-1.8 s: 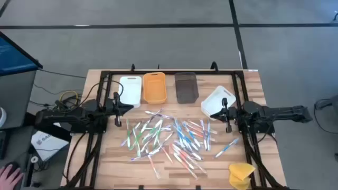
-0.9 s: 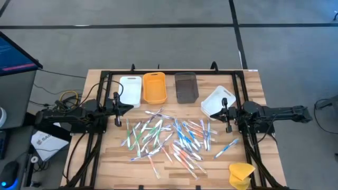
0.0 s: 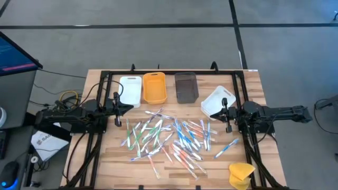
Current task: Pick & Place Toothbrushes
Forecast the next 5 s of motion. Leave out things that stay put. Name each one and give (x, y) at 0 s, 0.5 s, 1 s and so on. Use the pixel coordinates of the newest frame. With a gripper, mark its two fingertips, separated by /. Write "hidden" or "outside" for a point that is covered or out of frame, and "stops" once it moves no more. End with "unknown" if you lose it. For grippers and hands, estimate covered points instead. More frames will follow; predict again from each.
robot's left gripper: (134, 106)/(134, 106) (134, 106)/(134, 106) (134, 106)/(134, 106) (134, 106)/(134, 106) (131, 104)/(131, 104) (129, 110)/(129, 111) (132, 109)/(132, 114) (135, 109)/(134, 115) (135, 106)/(135, 112) stops
robot's right gripper: (210, 116)/(210, 116) (210, 116)/(210, 116) (210, 116)/(210, 116) (210, 116)/(210, 116) (210, 116)/(210, 116) (210, 116)/(210, 116) (211, 115)/(211, 115) (211, 116)/(211, 116) (215, 112)/(215, 112) (213, 111)/(213, 106) (223, 129)/(223, 125)

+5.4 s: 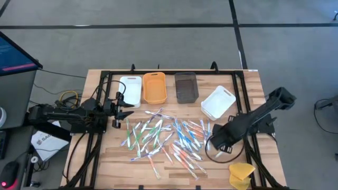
blue toothbrush: (227, 148) hidden hidden hidden hidden hidden hidden hidden hidden hidden (172, 119)
robot's left gripper: (135, 106)/(135, 111) (135, 106)/(135, 111) (135, 107)/(135, 112) (135, 106)/(135, 111) (135, 106)/(135, 111) (135, 106)/(135, 111) (135, 106)/(135, 112) (136, 107)/(136, 112) (138, 107)/(138, 112) (145, 108)/(144, 116) (157, 111)/(155, 120)
robot's right gripper: (228, 138)/(229, 133) (225, 148)/(224, 143) (225, 151)/(224, 147) (224, 152)/(224, 148) (224, 153)/(224, 149) (224, 150)/(224, 149) (226, 149)/(226, 148) (224, 143)/(224, 143) (211, 135)/(211, 135) (180, 126)/(180, 126) (168, 115)/(168, 115)

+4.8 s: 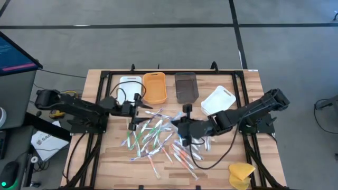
blue toothbrush: (173, 121) (170, 116) (167, 111) (165, 107) (165, 107) (165, 106) (163, 107) (162, 108) (148, 104) (138, 99) (134, 96)
robot's left gripper: (154, 109)/(152, 119) (159, 106)/(159, 115) (162, 103)/(161, 113) (168, 104)/(168, 113) (168, 103)/(168, 113) (168, 106)/(168, 110) (168, 108)/(168, 108) (168, 109)/(168, 109) (157, 102)/(157, 102) (142, 85)/(142, 85) (137, 76)/(137, 76)
robot's right gripper: (170, 121)/(170, 121) (165, 110)/(165, 110) (165, 106)/(165, 106) (165, 106)/(165, 106) (165, 106)/(165, 106) (166, 108)/(166, 108) (165, 108)/(165, 108) (168, 109)/(169, 103) (174, 113)/(177, 102) (176, 119)/(179, 108) (178, 119)/(181, 108)

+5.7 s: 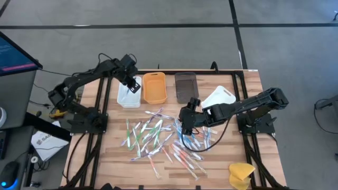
robot's left gripper: (134, 86)/(134, 86) (134, 89)/(134, 89) (132, 89)/(133, 89) (133, 86)/(135, 88) (137, 80)/(138, 83) (152, 99)/(152, 103) stops
robot's right gripper: (178, 119)/(182, 109) (178, 119)/(182, 109) (178, 119)/(182, 109) (179, 119)/(182, 109) (196, 128)/(200, 118) (205, 126)/(211, 118) (200, 127)/(206, 120) (199, 129)/(205, 122) (200, 129)/(206, 122) (200, 128)/(205, 123) (202, 126)/(203, 125)

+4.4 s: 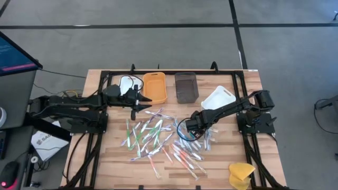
purple toothbrush: (204, 135) (208, 134) (208, 131) (208, 129) (212, 121) (214, 109) (201, 96) (187, 82) (186, 85) (185, 88) (184, 91)
robot's right gripper: (200, 128)/(205, 123) (202, 126)/(203, 125) (199, 126)/(199, 125) (203, 118)/(203, 118) (206, 102)/(206, 102) (217, 93)/(217, 93) (194, 80)/(194, 80) (181, 74)/(181, 74) (180, 81)/(181, 81) (181, 83)/(182, 82) (181, 80)/(182, 78)

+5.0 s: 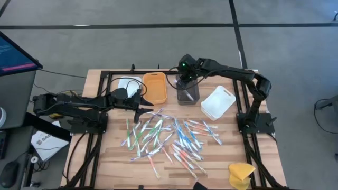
robot's left gripper: (154, 106)/(153, 110) (148, 115)/(146, 120) (150, 115)/(146, 122) (153, 118)/(149, 128) (154, 115)/(153, 125) (155, 116)/(155, 125) (154, 120)/(154, 130) (157, 122)/(158, 132) (158, 122)/(159, 130) (158, 124)/(158, 125) (159, 122)/(159, 123)
robot's right gripper: (181, 80)/(182, 78) (188, 101)/(189, 99) (193, 119)/(193, 117) (192, 128)/(193, 125) (191, 128)/(192, 126) (195, 134)/(196, 132) (198, 143)/(199, 141) (195, 136)/(196, 133) stops

